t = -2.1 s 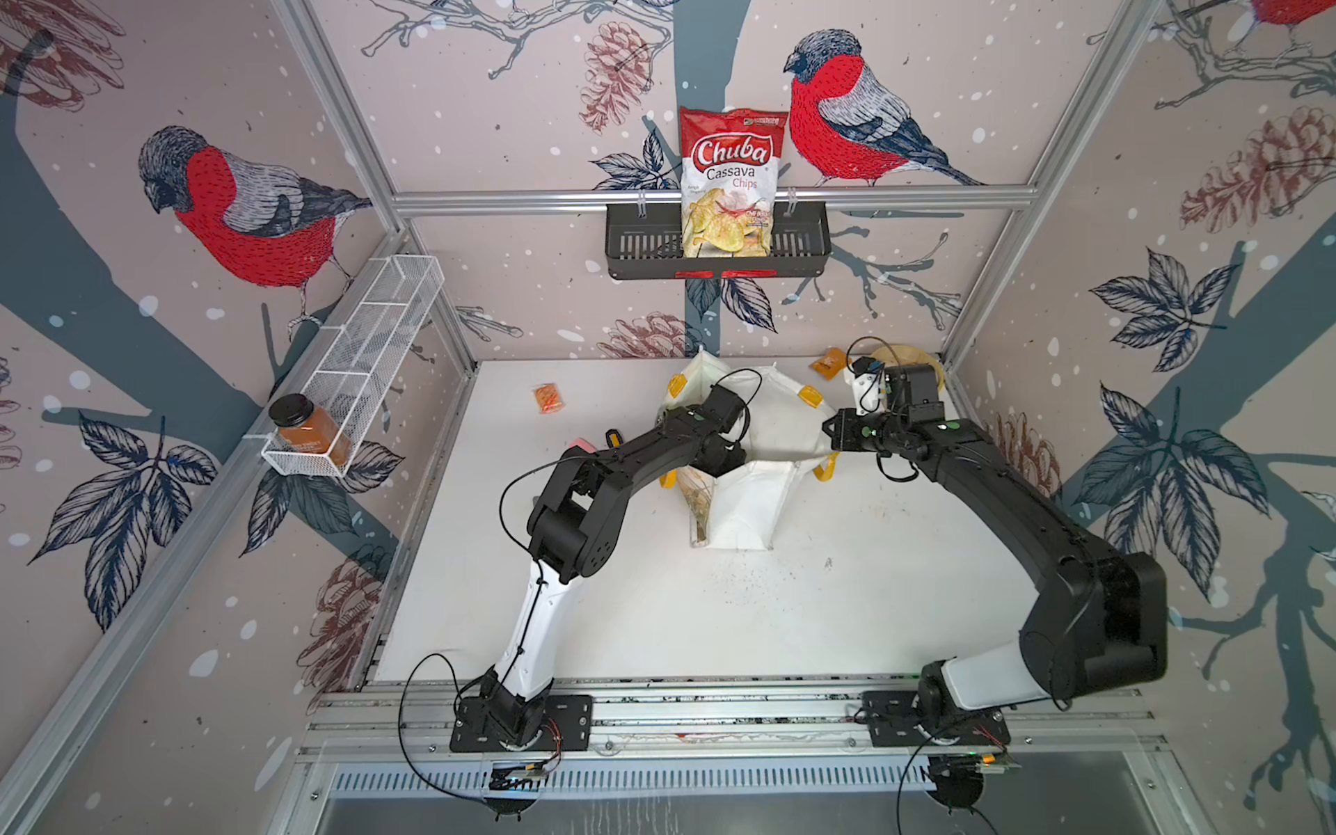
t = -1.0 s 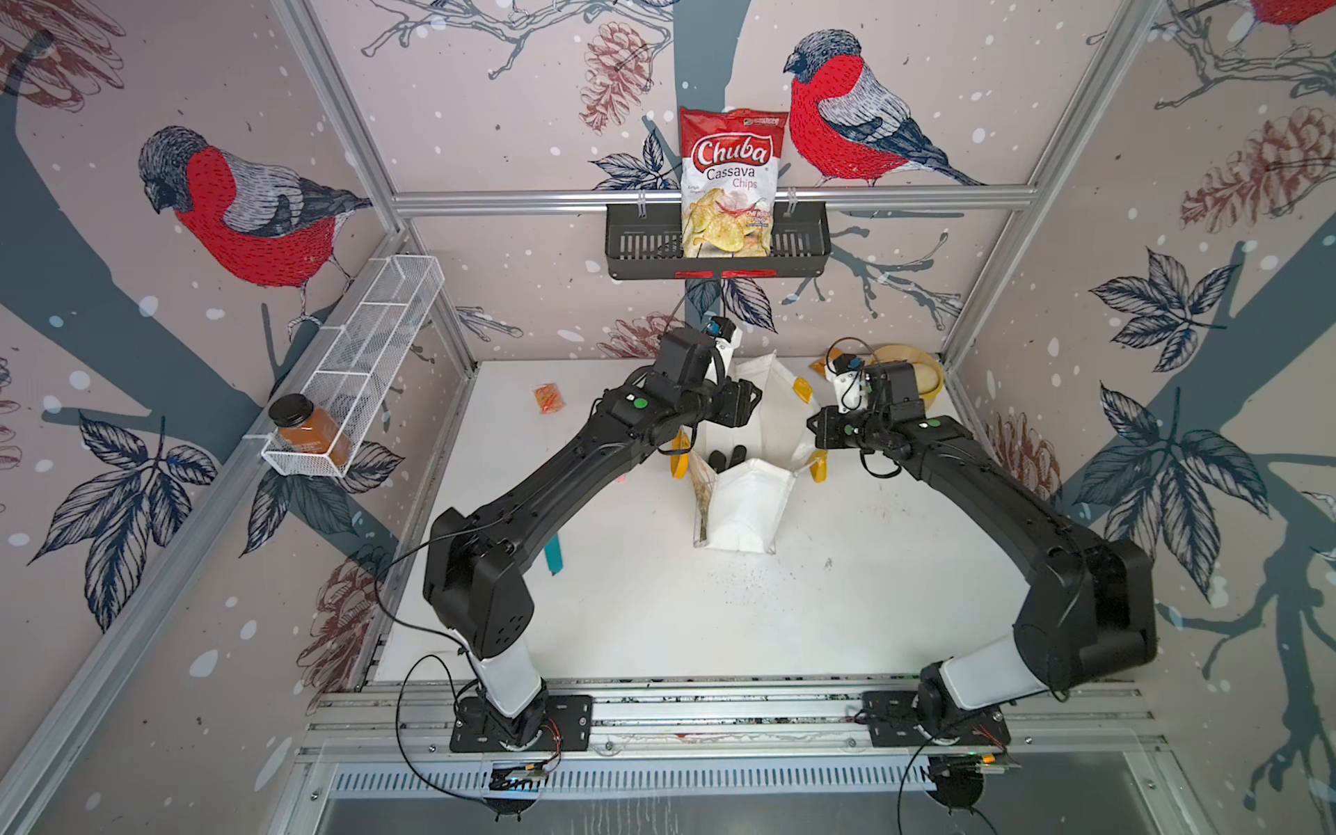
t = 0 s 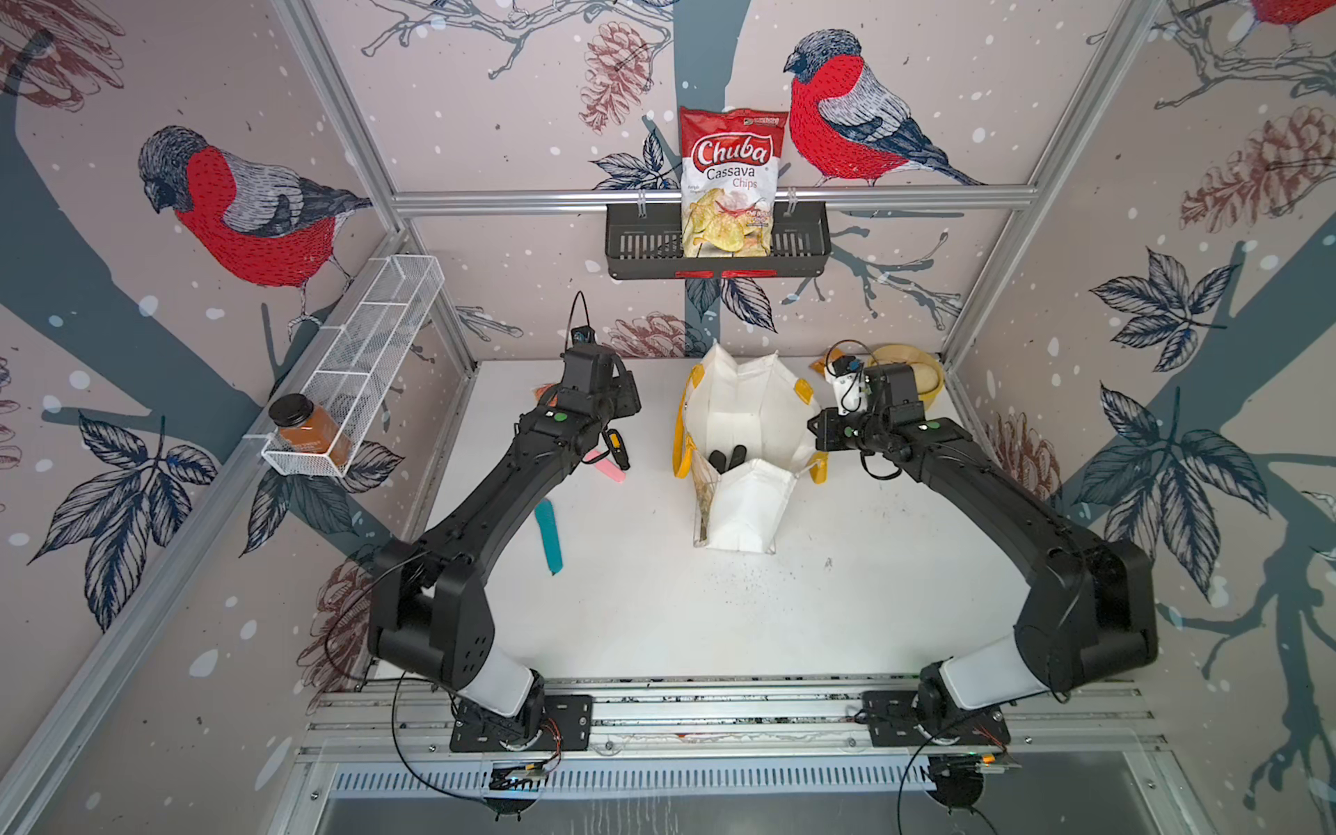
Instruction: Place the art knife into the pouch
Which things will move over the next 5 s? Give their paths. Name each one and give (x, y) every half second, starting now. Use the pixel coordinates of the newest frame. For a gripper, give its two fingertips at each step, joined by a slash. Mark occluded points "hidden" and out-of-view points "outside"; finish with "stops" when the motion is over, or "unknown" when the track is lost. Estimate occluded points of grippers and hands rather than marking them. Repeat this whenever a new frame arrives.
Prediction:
black and yellow art knife: (618, 449) (618, 449) (618, 449) (618, 449) (617, 450) (615, 453) (616, 451) (622, 430) (632, 403) (658, 382) (704, 380)
robot's left gripper: (595, 389)/(629, 382) (607, 416)/(635, 411) (608, 436)/(635, 431) (606, 445)/(631, 440) (607, 450)/(626, 447) (609, 448)/(623, 446) (612, 447)/(626, 445) (618, 424)/(632, 422) (629, 391)/(645, 390) (655, 365)/(672, 365) (703, 362)/(719, 363)

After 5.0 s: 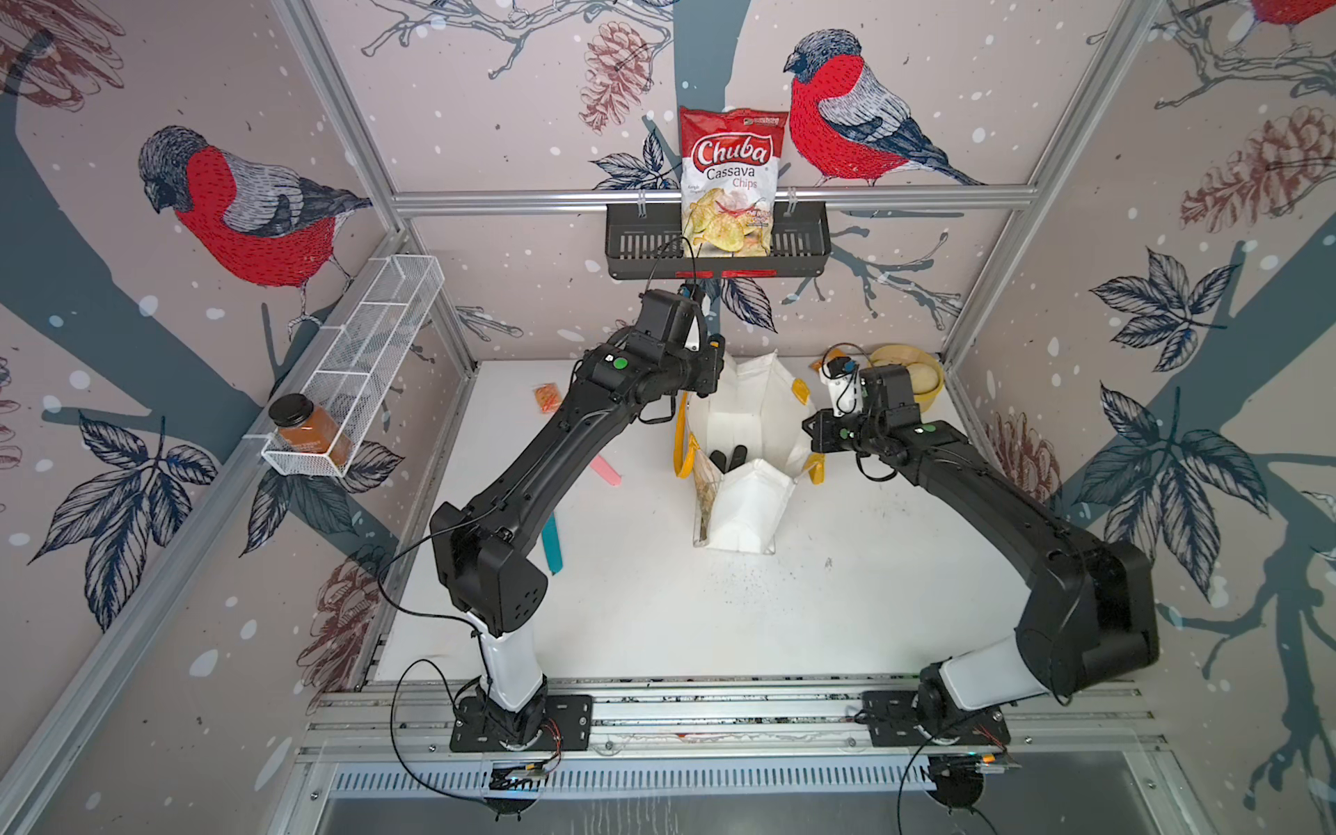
black and yellow art knife: (704, 380) (722, 394) (736, 408) (745, 426) (743, 440) hidden hidden hidden hidden hidden hidden
robot's left gripper: (703, 362)/(719, 363) (728, 378)/(744, 381) (740, 398)/(755, 401) (751, 417)/(765, 420) (750, 431)/(764, 434) (745, 450)/(759, 454) (740, 465)/(753, 469) (732, 475)/(745, 480) (725, 473)/(738, 478) (720, 469)/(734, 474) (711, 467)/(735, 475)

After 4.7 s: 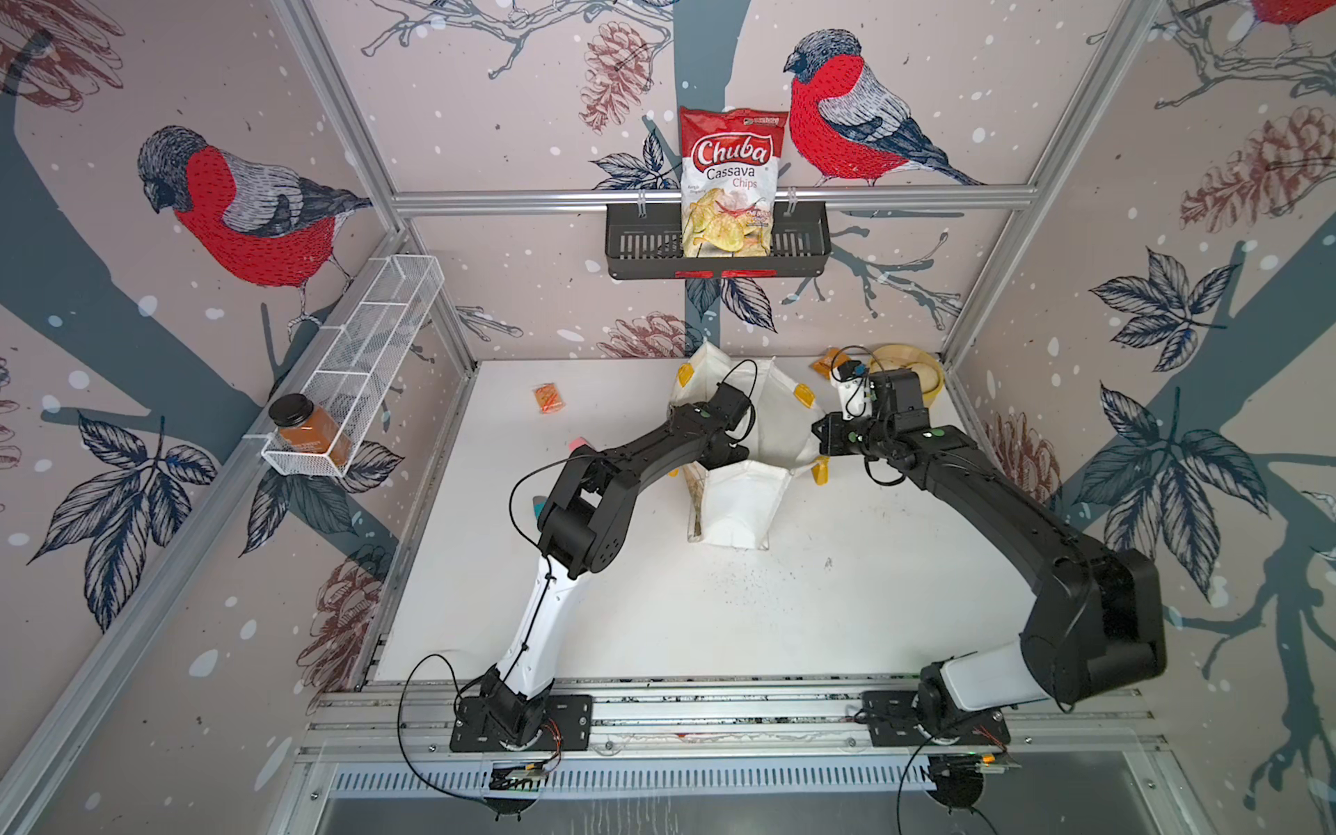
robot's left gripper: (718, 468)/(735, 474) (710, 461)/(735, 470) (724, 433)/(751, 442) (724, 397)/(755, 406) (683, 379)/(718, 386) (593, 396)/(629, 391) (576, 434)/(609, 426) (583, 452)/(611, 444) (586, 460)/(610, 452) (584, 462)/(607, 455) (580, 463)/(602, 458)

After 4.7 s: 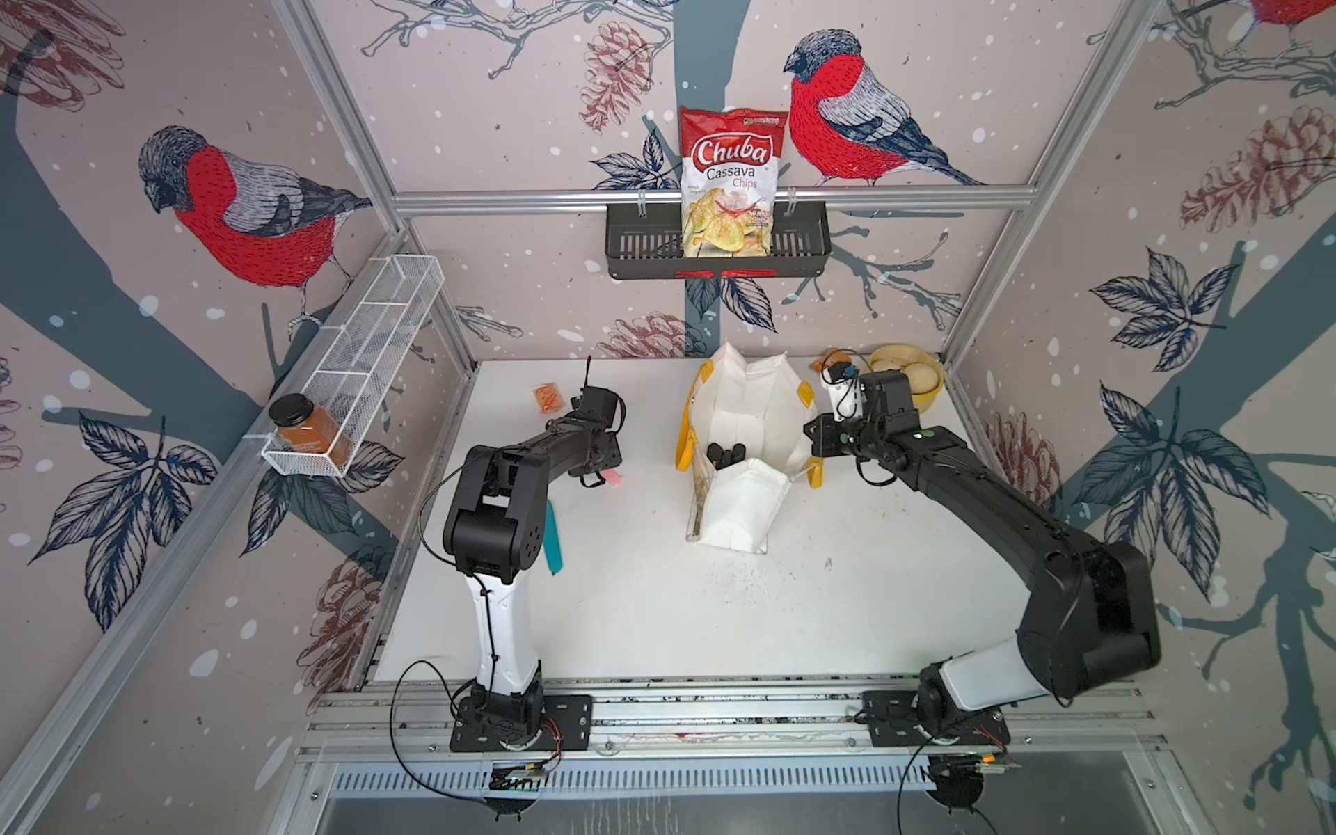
pink art knife: (597, 461) (599, 461) (601, 461) (616, 466) (621, 438) (635, 410) (671, 387) (716, 387) (744, 407) (751, 425) (747, 428)
robot's left gripper: (583, 462)/(605, 457) (582, 462)/(602, 458) (598, 458)/(613, 456) (612, 461)/(627, 460) (615, 434)/(630, 432) (626, 396)/(642, 395) (662, 361)/(679, 362) (721, 360)/(738, 363) (746, 394)/(762, 399) (759, 396)/(774, 401) (748, 412)/(762, 418)

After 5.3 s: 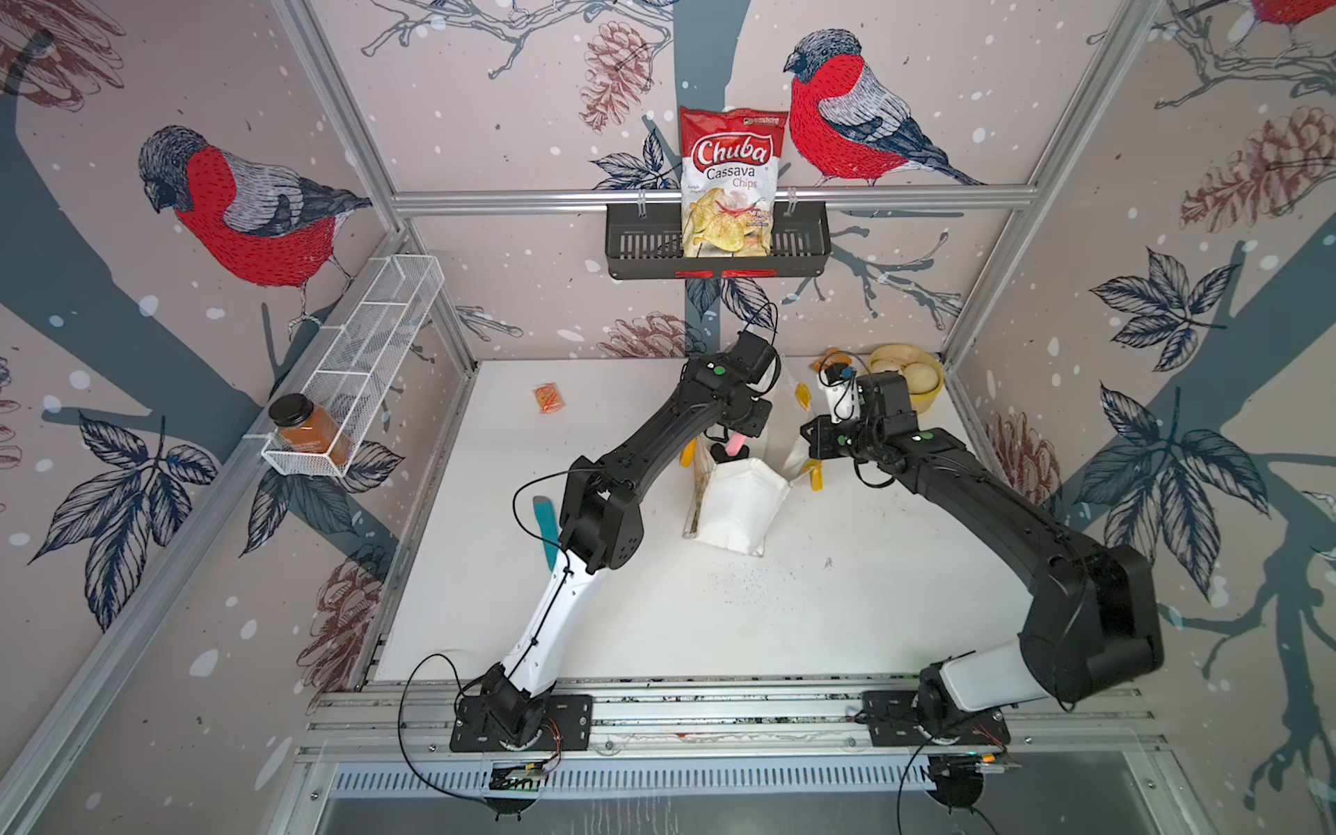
robot's left gripper: (741, 419)/(754, 424) (731, 436)/(743, 442) (729, 438)/(741, 444) (722, 458)/(734, 464) (702, 474)/(714, 479) (691, 462)/(720, 474) (721, 409)/(755, 423) (653, 376)/(697, 382) (562, 448)/(600, 439) (546, 517)/(580, 501) (540, 536)/(572, 518)

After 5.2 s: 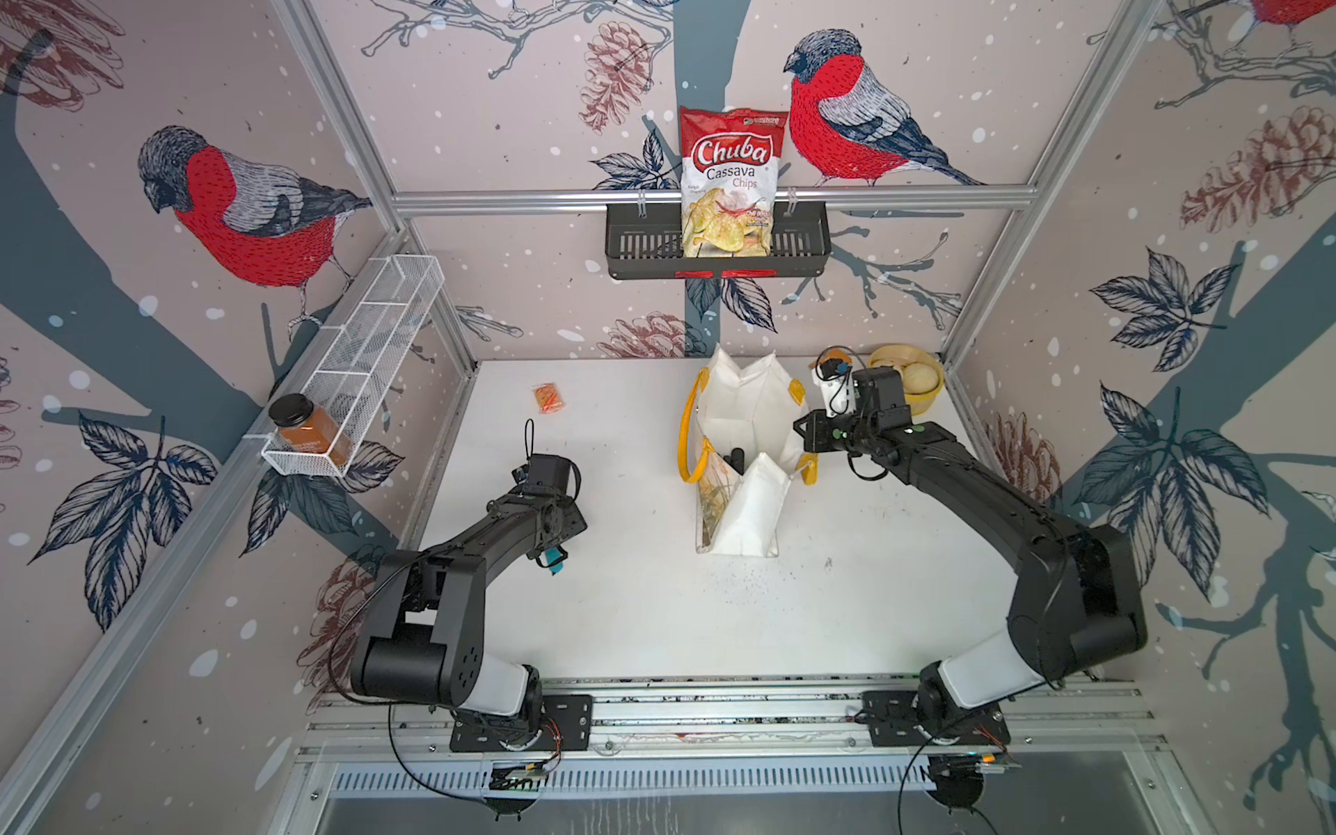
teal art knife: (549, 534) (553, 530) (574, 517) (606, 489) (655, 440) (704, 390) (725, 403) (740, 421) (748, 432) (747, 439) hidden
robot's left gripper: (539, 539)/(570, 522) (547, 529)/(563, 521) (568, 518)/(581, 513) (590, 485)/(604, 481) (641, 404)/(655, 402) (701, 372)/(716, 373) (741, 385)/(756, 387) (745, 405)/(759, 408) (750, 420)/(764, 422) (750, 428)/(763, 431) (737, 444)/(750, 447)

